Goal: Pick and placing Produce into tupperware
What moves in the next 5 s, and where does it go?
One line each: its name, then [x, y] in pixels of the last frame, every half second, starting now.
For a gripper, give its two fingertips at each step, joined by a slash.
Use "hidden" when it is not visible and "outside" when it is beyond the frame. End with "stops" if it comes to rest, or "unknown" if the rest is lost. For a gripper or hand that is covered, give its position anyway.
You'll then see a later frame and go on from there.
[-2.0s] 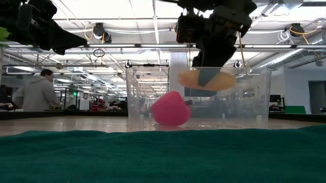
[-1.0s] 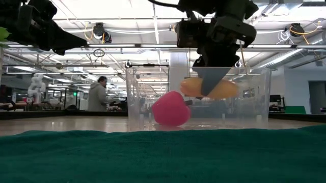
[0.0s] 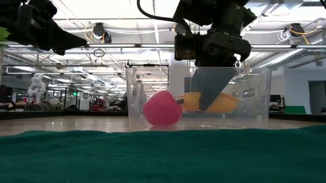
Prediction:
yellow oblong toy fruit: [208, 103] [207, 103] [209, 106] [210, 108] [213, 109] [214, 111] [214, 113] [214, 115] stops
robot's right gripper: [200, 117]/[197, 118] [198, 117]/[197, 118] [201, 124]/[199, 124] [200, 123]/[198, 124] [206, 125]/[202, 125] [206, 126]/[202, 124] [205, 124]/[200, 124] [206, 125]/[201, 124] [206, 125]/[201, 124] [201, 113]/[196, 113] [196, 98]/[192, 99]

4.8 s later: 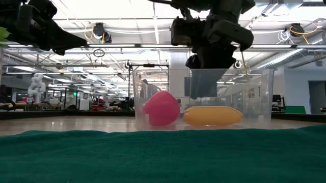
robot's right gripper: [198, 105]/[193, 105] [195, 97]/[193, 97] [191, 89]/[191, 89] [185, 42]/[185, 42] [203, 27]/[203, 27] [220, 22]/[220, 22] [228, 36]/[228, 36] [238, 19]/[238, 19] [242, 28]/[242, 28] [243, 30]/[243, 30] [251, 21]/[251, 21]

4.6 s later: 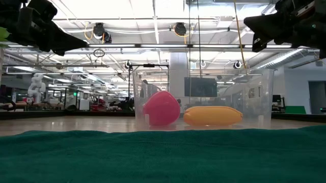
robot's left gripper: [87, 45]/[87, 44] [87, 45]/[87, 44] [87, 45]/[87, 44] [87, 44]/[87, 44] [87, 44]/[87, 43] [92, 31]/[92, 30] [115, 30]/[115, 30] [138, 39]/[138, 38] [146, 40]/[147, 37] [149, 32]/[150, 28] [156, 50]/[157, 46]
robot's right gripper: [244, 29]/[244, 29] [253, 19]/[253, 19] [259, 12]/[259, 12] [248, 45]/[248, 45] [248, 55]/[248, 55] [248, 56]/[248, 56] [248, 56]/[248, 56] [247, 61]/[247, 61] stops

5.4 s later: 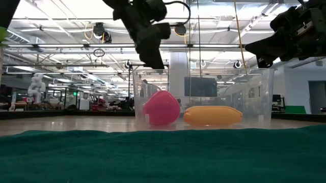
robot's left gripper: [162, 72]/[163, 69] [165, 85]/[168, 82] [165, 88]/[170, 87] [162, 96]/[167, 96] [164, 101]/[169, 101] [165, 101]/[169, 101] [165, 111]/[171, 112] [166, 121]/[171, 123] [167, 121]/[172, 123] [168, 121]/[171, 123] [166, 108]/[169, 110]

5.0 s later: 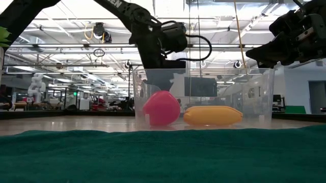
purple toy grapes: hidden [164, 82] [155, 48] [146, 13] hidden hidden hidden [91, 4] [90, 8] [90, 13] [102, 10]
robot's left gripper: [166, 108]/[169, 110] [172, 90]/[173, 91] [162, 53]/[162, 51] [159, 25]/[159, 19] outside outside outside [107, 1]/outside [107, 9]/outside [108, 11]/outside [120, 13]/outside

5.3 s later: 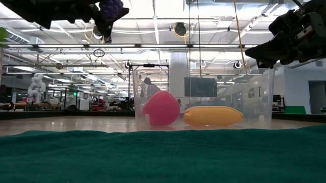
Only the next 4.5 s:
purple toy grapes: [110, 9] [127, 3] [143, 4] [160, 8] [176, 21] [182, 33] [186, 44] [190, 55] [194, 64] [198, 73]
robot's left gripper: [128, 10]/outside outside [160, 1]/outside [179, 9]/outside [195, 24]/[192, 5] [204, 61]/[201, 49] [213, 66]/[210, 55] [210, 66]/[206, 53] [214, 81]/[210, 71] [219, 87]/[214, 79]

